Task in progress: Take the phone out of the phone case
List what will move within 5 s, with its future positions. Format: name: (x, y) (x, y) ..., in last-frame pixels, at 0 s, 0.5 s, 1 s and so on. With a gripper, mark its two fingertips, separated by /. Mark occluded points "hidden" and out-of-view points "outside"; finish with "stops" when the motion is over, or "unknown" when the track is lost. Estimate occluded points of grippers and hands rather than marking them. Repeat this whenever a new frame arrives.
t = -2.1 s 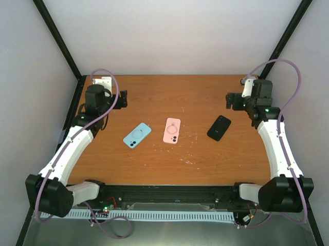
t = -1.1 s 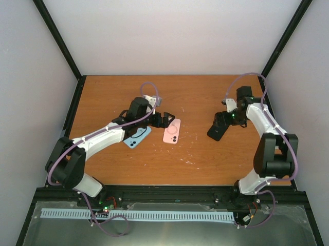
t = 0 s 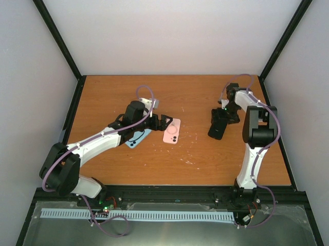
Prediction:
black phone: (218, 127) (212, 127) (206, 129) (206, 129) (206, 129) (203, 129) (196, 131) (195, 143) (193, 150) (192, 154) (188, 155)
black phone case: (218, 127) (212, 127) (206, 129) (206, 129) (206, 129) (203, 129) (196, 131) (195, 143) (193, 150) (192, 154) (188, 155)
robot's left gripper: (158, 117)/(173, 119) (157, 116)/(171, 118) (157, 116)/(171, 119) (157, 117)/(171, 119) (157, 118)/(171, 120) (158, 117)/(172, 119) (162, 115)/(173, 122) (176, 136)/(179, 153) (185, 150)/(183, 161) (185, 153)/(184, 156) (176, 152)/(176, 155)
robot's right gripper: (211, 123)/(227, 124) (192, 127)/(207, 120) (198, 135)/(212, 125) (199, 136)/(212, 125) (202, 136)/(214, 126) (202, 135)/(212, 128) (195, 141)/(200, 131) (201, 153)/(200, 141) (200, 159)/(197, 146) (200, 162)/(196, 148) (195, 153)/(193, 136)

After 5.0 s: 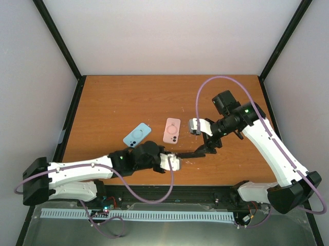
black phone: (188, 155) (188, 152) (187, 148) (187, 139) (191, 111) (191, 112) (192, 113) (192, 113) (192, 114) (188, 114) (180, 117)
black phone case: (188, 155) (188, 152) (187, 148) (187, 139) (191, 111) (191, 112) (192, 113) (192, 113) (192, 114) (188, 114) (180, 117)
robot's left gripper: (177, 154)/(177, 156) (180, 151)/(180, 153) (178, 148)/(178, 150) (160, 116)/(170, 129) (166, 109)/(169, 114) (180, 108)/(182, 115) (185, 107)/(185, 109) (186, 107)/(186, 108) (187, 108)/(187, 108) (180, 108)/(180, 108) (176, 116)/(176, 117)
robot's right gripper: (195, 153)/(192, 134) (194, 151)/(193, 141) (194, 148)/(194, 144) (194, 137)/(194, 135) (197, 115)/(197, 114) (198, 112)/(198, 112) (199, 116)/(200, 115) (199, 116)/(200, 115) (199, 117)/(199, 116) (199, 123)/(201, 114) (190, 148)/(188, 134)

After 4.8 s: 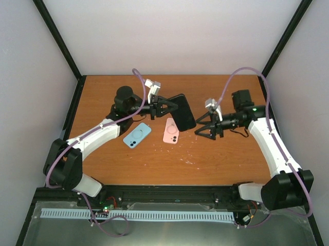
black phone: (181, 113) (178, 122) (177, 125) (177, 126) (176, 128) (176, 129) (178, 128) (180, 126) (179, 126) (179, 125) (180, 119)
black phone case: (181, 113) (178, 122) (177, 125) (177, 126) (176, 128) (176, 129) (178, 128) (180, 126) (179, 126) (179, 125) (180, 119)
robot's left gripper: (178, 106)/(178, 107) (174, 114)/(174, 115) (175, 114)/(174, 115) (175, 117)/(175, 117) (174, 118)/(174, 118) (174, 121)/(173, 122) (177, 122)/(176, 123) (179, 119)/(178, 121) (182, 118)/(181, 119) (178, 121)/(177, 122) (178, 113)/(177, 114)
robot's right gripper: (195, 133)/(196, 122) (187, 149)/(185, 136) (187, 150)/(185, 141) (187, 150)/(186, 145) (186, 149)/(185, 146) (185, 150)/(184, 147) (187, 150)/(186, 147) (188, 144)/(187, 142) (190, 143)/(189, 141) (189, 148)/(188, 145) (188, 132)/(188, 129)

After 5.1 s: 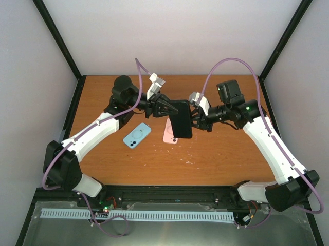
black phone: (180, 119) (179, 116) (177, 117) (183, 129) (196, 152) (198, 162) stops
black phone case: (180, 119) (179, 116) (178, 117) (186, 118) (202, 117) (211, 113) (231, 118) (233, 130) stops
robot's left gripper: (180, 112)/(179, 114) (176, 110)/(175, 111) (176, 111)/(175, 112) (178, 107)/(177, 109) (183, 108)/(191, 114) (175, 121)/(184, 127) (178, 125)/(186, 131) (177, 127)/(184, 132) (159, 111)/(175, 118) (129, 105)/(148, 110) (129, 104)/(148, 108)
robot's right gripper: (185, 122)/(186, 118) (182, 123)/(183, 120) (180, 120)/(181, 118) (186, 114)/(186, 113) (206, 120)/(206, 120) (214, 115)/(215, 115) (235, 125)/(236, 125) (234, 130)/(240, 130) (208, 148)/(217, 133) (191, 164)/(195, 146) (187, 164)/(193, 147)

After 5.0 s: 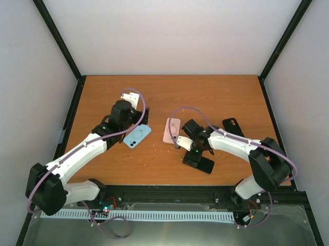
black phone: (198, 162) (198, 162) (204, 154) (218, 131) stops
robot's left gripper: (129, 104)/(148, 108) (129, 104)/(149, 109) (130, 104)/(149, 109) (132, 104)/(150, 109) (132, 103)/(151, 109) (140, 108)/(157, 112) (165, 123)/(178, 126) (163, 129)/(179, 134) (163, 132)/(179, 137) (164, 134)/(179, 139) (163, 136)/(176, 140)
robot's right gripper: (187, 164)/(193, 147) (190, 168)/(196, 151) (194, 156)/(202, 145) (207, 130)/(218, 126) (211, 126)/(225, 125) (213, 116)/(228, 114) (207, 122)/(220, 118) stops

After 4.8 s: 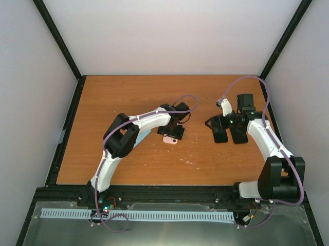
phone in pink case: (172, 131) (168, 136) (167, 138) (167, 139) (178, 136) (183, 134) (186, 134) (185, 132) (193, 124) (189, 125) (187, 129)
robot's left gripper: (164, 135)/(178, 139) (158, 139)/(172, 145) (156, 141)/(169, 146) (156, 142)/(169, 148) (167, 140)/(178, 143) (176, 140)/(185, 142) (179, 140)/(187, 141) (178, 139)/(186, 140) (161, 116)/(172, 127) (172, 128)/(178, 139) (178, 124)/(180, 130)
robot's right gripper: (206, 124)/(218, 119) (206, 123)/(218, 118) (205, 124)/(218, 118) (205, 125)/(213, 118) (206, 132)/(207, 121) (197, 138)/(192, 129) (194, 134)/(190, 129) (193, 131)/(192, 129) (206, 128)/(206, 125) (193, 128)/(194, 127) (192, 133)/(193, 132)

